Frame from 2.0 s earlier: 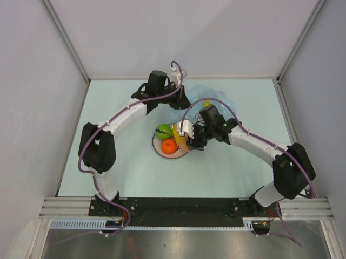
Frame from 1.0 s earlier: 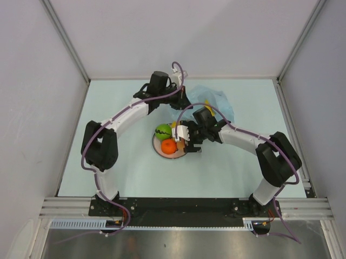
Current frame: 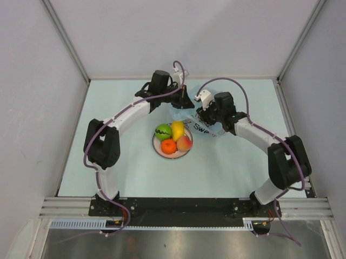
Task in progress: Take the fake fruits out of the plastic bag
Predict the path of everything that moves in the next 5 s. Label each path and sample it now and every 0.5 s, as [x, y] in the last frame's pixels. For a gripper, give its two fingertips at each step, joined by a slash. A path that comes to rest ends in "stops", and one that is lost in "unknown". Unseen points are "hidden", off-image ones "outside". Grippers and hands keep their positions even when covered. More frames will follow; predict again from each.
light blue plastic bag: [201, 111] [202, 113] [204, 117] [205, 116] [202, 116] [206, 114] [206, 115] [205, 116] [206, 116] [207, 113] [208, 110]
yellow banana: hidden [209, 111] [210, 113] hidden [210, 113] [210, 110] [209, 112] hidden hidden [208, 108] [210, 95]
robot's left gripper: [194, 106]/[194, 106] [188, 120]/[188, 120] [189, 126]/[189, 126] [187, 130]/[187, 130] [190, 120]/[190, 120] [191, 109]/[191, 109] [190, 114]/[190, 114] [189, 114]/[189, 114] [189, 116]/[189, 116] [191, 114]/[191, 114] [198, 100]/[198, 100]
robot's right gripper: [201, 118]/[206, 113] [222, 129]/[229, 125] [209, 119]/[216, 114] [210, 117]/[218, 112] [213, 114]/[216, 111] [208, 113]/[209, 111] [203, 142]/[207, 137] [207, 116]/[215, 111] [207, 120]/[214, 115] [206, 110]/[210, 106] [211, 107]/[214, 104]

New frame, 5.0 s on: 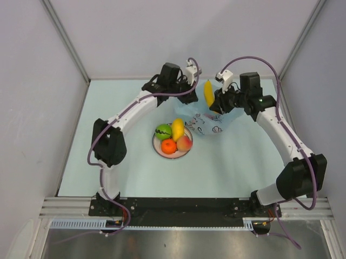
light blue plastic bag: [208, 110] [210, 101] [203, 99] [203, 108] [202, 111] stops
yellow banana: [210, 96] [222, 79] [175, 120] [152, 153] [159, 154] [165, 153] [166, 153] [167, 152] [165, 150] stops
robot's left gripper: [198, 100]/[198, 100] [212, 80]/[220, 86] [152, 70]/[166, 75] [133, 97]/[148, 104] [127, 99]/[142, 104] [128, 98]/[142, 103] [130, 100]/[144, 103] [131, 100]/[144, 103] stops
robot's right gripper: [211, 107]/[214, 104] [231, 84]/[237, 80] [179, 138]/[180, 131] [159, 162]/[160, 157] [160, 161]/[162, 157] [165, 159]/[168, 155] [166, 158]/[169, 154] [166, 160]/[170, 153] [163, 160]/[166, 154] [165, 158]/[168, 150] [157, 160]/[162, 146]

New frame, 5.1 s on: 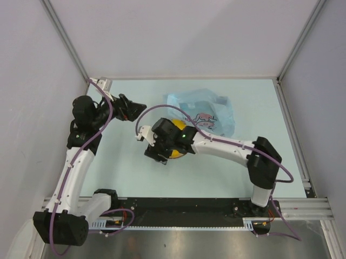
light blue plastic bag: [202, 112] [202, 114] [204, 114] [206, 113] [210, 108] [214, 112] [216, 114] [217, 112] [218, 111] [218, 113] [216, 116]
robot's left gripper: [132, 102]/[145, 105] [143, 106]/[155, 111] [174, 104]/[184, 108] [182, 105]/[182, 105] [190, 106]/[190, 106] [195, 111]/[195, 111] [195, 119]/[195, 119] [195, 116]/[195, 116] stops
robot's right gripper: [157, 160]/[162, 146] [199, 123]/[213, 111] [204, 115]/[213, 111] [200, 115]/[204, 113] [211, 117]/[219, 113] [226, 120]/[239, 111] [218, 124]/[228, 114] [216, 122]/[219, 106] [221, 113]/[222, 98] [219, 110]/[220, 101] [212, 105]/[214, 96]

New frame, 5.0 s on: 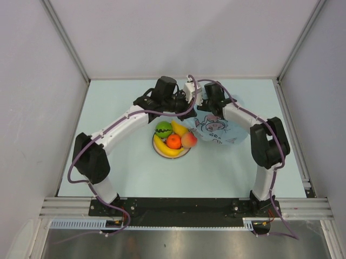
light blue plastic bag: [216, 116] [215, 111] [214, 109] [214, 113] [215, 109] [216, 106] [213, 102] [211, 101] [214, 106] stops
dark red apple: hidden hidden hidden hidden [205, 105] [204, 102] hidden hidden [200, 114] [193, 121] [184, 127]
robot's left gripper: [197, 115]/[197, 115] [197, 114]/[197, 114] [197, 113]/[197, 113] [197, 113]/[197, 113] [198, 112]/[198, 112] [198, 109]/[198, 109] [194, 104]/[194, 104] [191, 108]/[191, 108] [193, 105]/[193, 105] [194, 98]/[194, 98] [191, 96]/[191, 96]
robot's right gripper: [212, 105]/[215, 97] [221, 109]/[224, 96] [221, 103]/[222, 98] [211, 97]/[212, 95] [217, 105]/[221, 95] [205, 105]/[212, 98] [196, 108]/[207, 100] [193, 105]/[199, 101] [201, 119]/[207, 113] [202, 115]/[207, 106] [189, 133]/[190, 121]

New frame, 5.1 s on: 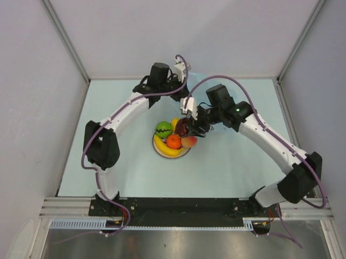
light blue plastic bag: [212, 104] [211, 103] [211, 103] [210, 103] [210, 103] [210, 102] [210, 101] [210, 98] [215, 91] stops
peach: [189, 140] [189, 140] [189, 141] [189, 141] [189, 141] [189, 141] [189, 141] [191, 140] [208, 136] [226, 139] [238, 155]
dark red apple: [183, 127] [175, 133] [176, 130] stops
robot's left gripper: [191, 96]/[191, 96] [186, 96]/[186, 96] [186, 98]/[186, 98] [186, 97]/[186, 97] [187, 98]/[187, 98] [188, 97]/[188, 97] [189, 97]/[189, 97] [192, 88]/[192, 88] [195, 80]/[195, 80] [196, 79]/[196, 79] [198, 80]/[198, 80]
robot's right gripper: [188, 134]/[189, 122] [180, 139]/[180, 128] [180, 134]/[182, 124] [180, 134]/[181, 124] [180, 138]/[181, 125] [180, 140]/[182, 126] [181, 140]/[184, 124] [188, 135]/[193, 119] [196, 127]/[202, 114] [213, 130]/[222, 118] [228, 140]/[238, 129]

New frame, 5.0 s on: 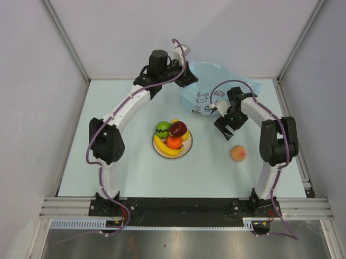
light blue plastic bag: [216, 89] [215, 91] [217, 93] [218, 93] [217, 94] [213, 95] [211, 96] [213, 96] [215, 94] [219, 92] [223, 96]
peach: [238, 153] [244, 167] [244, 167] [237, 162] [204, 143] [190, 139] [186, 144] stops
robot's left gripper: [198, 80]/[198, 80] [202, 83]/[202, 83] [203, 87]/[203, 87] [203, 90]/[203, 90] [198, 89]/[198, 89] [192, 87]/[192, 87] [192, 90]/[192, 90] [196, 93]/[196, 93] [198, 88]/[198, 88] [193, 72]/[206, 84] [152, 68]/[168, 78]
robot's right gripper: [227, 139]/[238, 128] [233, 154]/[243, 144] [240, 175]/[250, 163] [234, 167]/[241, 157] [199, 146]/[205, 137] [187, 141]/[193, 135] [183, 147]/[189, 140] [182, 148]/[191, 139] [192, 143]/[201, 132] [220, 115]/[235, 111] [260, 114]/[279, 115]

